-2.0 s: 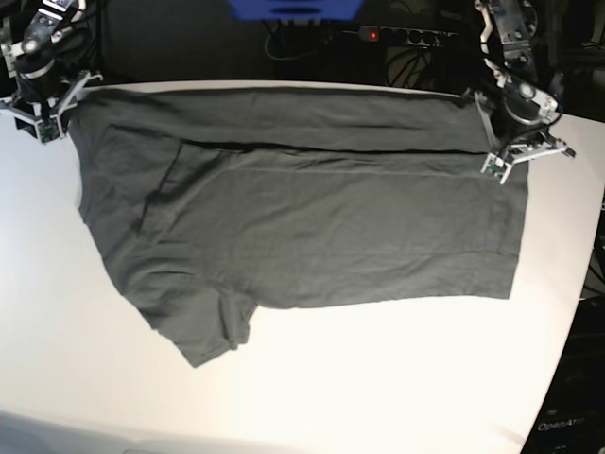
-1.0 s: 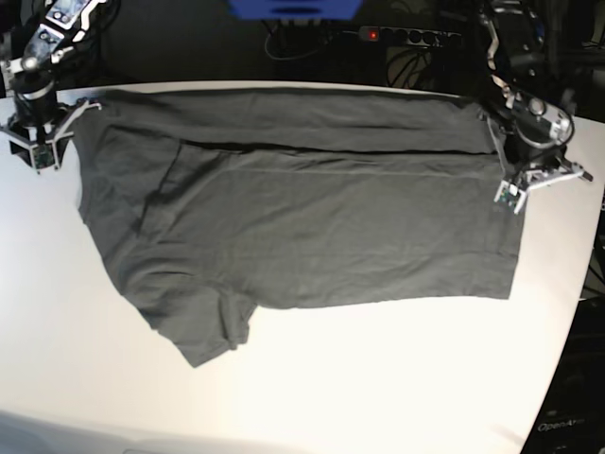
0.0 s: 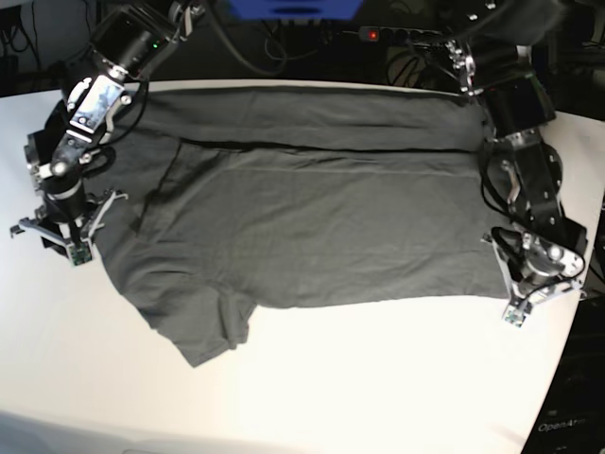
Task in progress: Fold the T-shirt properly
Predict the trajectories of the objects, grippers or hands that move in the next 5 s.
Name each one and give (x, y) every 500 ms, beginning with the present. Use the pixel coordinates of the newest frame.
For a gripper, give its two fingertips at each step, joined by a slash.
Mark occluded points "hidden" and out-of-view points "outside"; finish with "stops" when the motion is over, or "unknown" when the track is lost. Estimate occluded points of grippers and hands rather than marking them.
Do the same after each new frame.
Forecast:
robot's left gripper: (530, 280)/(524, 276) (555, 284)/(512, 267) (544, 303)/(499, 287) (527, 306)/(484, 294) (537, 312)/(495, 308) (531, 310)/(489, 306) (529, 311)/(487, 307) (526, 304)/(484, 300) (516, 297)/(474, 295) (500, 296)/(490, 295) (497, 295)/(494, 295)
robot's right gripper: (82, 251)/(67, 255) (82, 246)/(67, 251) (84, 241)/(69, 245) (85, 228)/(71, 232) (85, 228)/(70, 232) (85, 224)/(71, 228) (86, 222)/(71, 227) (85, 222)/(70, 226) (85, 222)/(70, 226) (85, 222)/(70, 226) (84, 230)/(69, 235)

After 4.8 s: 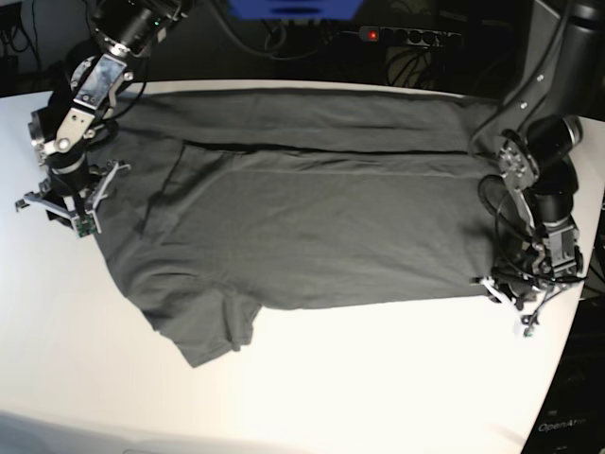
robot's right gripper: (86, 222)/(71, 227) (73, 283)/(58, 287) (95, 315)/(80, 318) (146, 344)/(133, 347) (160, 339)/(137, 344) (182, 335)/(156, 341) (167, 340)/(142, 346) (181, 326)/(157, 332) (181, 314)/(157, 320) (174, 311)/(165, 313) (177, 313)/(168, 316)

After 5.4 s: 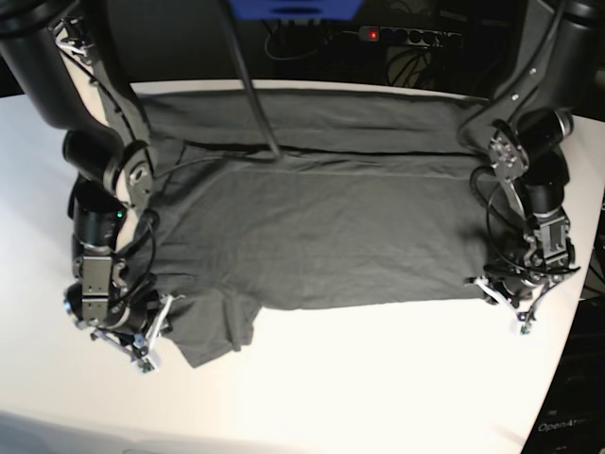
robot's right gripper: (167, 328)/(156, 332) (178, 332)/(153, 342) (181, 339)/(155, 348) (193, 326)/(169, 334) (168, 331)/(143, 339) (175, 325)/(151, 333) (175, 316)/(151, 324) (174, 308)/(150, 316) (186, 301)/(163, 311) (172, 304)/(170, 305) (147, 301)/(145, 301)

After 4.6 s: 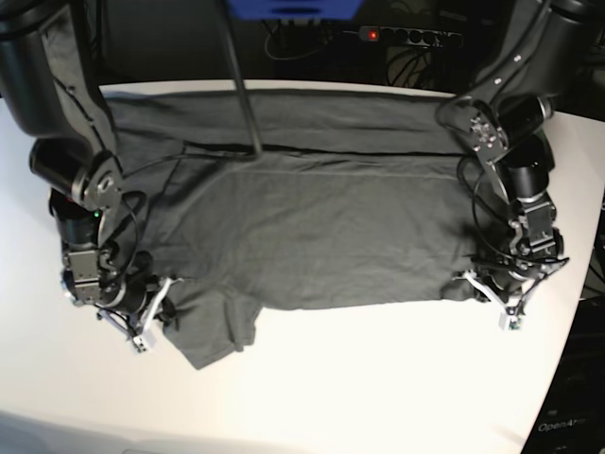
dark grey T-shirt: (293, 205) (291, 205) (289, 204) (289, 200) (291, 186) (302, 169) stops
robot's left gripper: (478, 290)/(475, 290) (481, 289)/(478, 288) (482, 279)/(479, 279) (490, 281)/(487, 280) (510, 271)/(507, 270) (552, 240)/(548, 240) (553, 234)/(549, 234) stops
robot's right gripper: (171, 304)/(169, 305) (142, 298)/(140, 299) (144, 291)/(143, 292) (142, 289)/(140, 290) (123, 257)/(121, 258) (119, 227)/(117, 228) (110, 196)/(108, 198) (141, 211)/(127, 221) (130, 243)/(111, 250) (144, 240)/(125, 247) (166, 234)/(148, 241)

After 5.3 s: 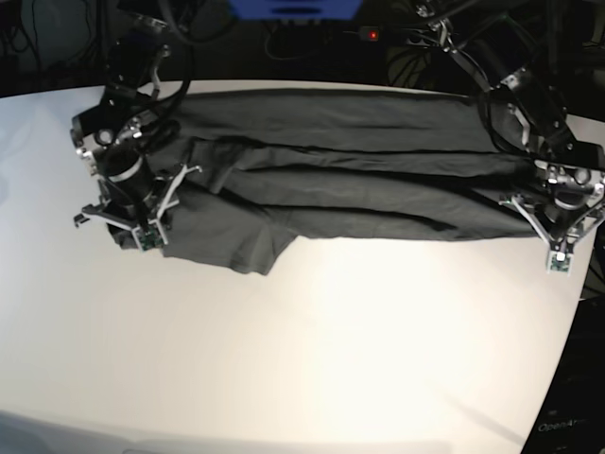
robot's right gripper: (165, 233)/(147, 240) (167, 230)/(148, 236) (179, 222)/(160, 228) (185, 213)/(167, 219) (170, 215)/(153, 221) (174, 208)/(157, 214) (177, 211)/(175, 211) (168, 222)/(167, 222) (159, 220)/(158, 221) (167, 225)/(165, 226) (179, 222)/(152, 233)

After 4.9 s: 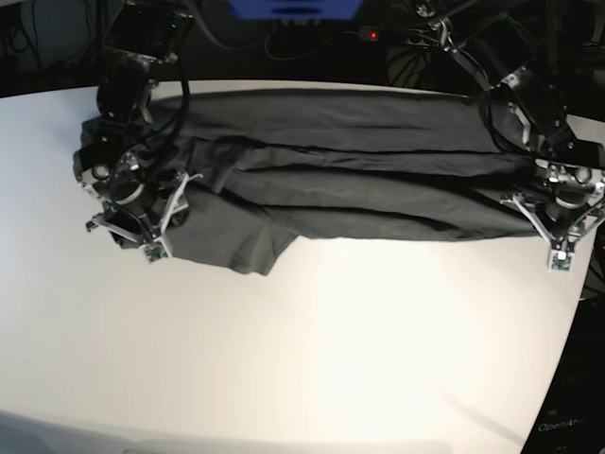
dark grey T-shirt: (304, 171) (304, 171) (304, 171) (305, 172) (306, 172) (305, 166) (302, 158) (301, 148) stops
robot's left gripper: (553, 234)/(549, 234) (553, 235)/(549, 234) (553, 235)/(549, 234) (553, 235)/(549, 234) (558, 241)/(554, 241) (552, 228)/(548, 227) (551, 214)/(548, 213) (562, 195)/(558, 195) (559, 192)/(555, 192) (545, 183)/(541, 182) (545, 182)/(541, 181)
robot's right gripper: (179, 220)/(152, 231) (180, 232)/(153, 243) (193, 225)/(167, 235) (181, 231)/(180, 231) (165, 231)/(164, 231) (153, 198)/(152, 198) (151, 158)/(150, 158) (142, 141)/(141, 141) (144, 131)/(143, 132) (145, 127)/(144, 128) (146, 132)/(139, 137)

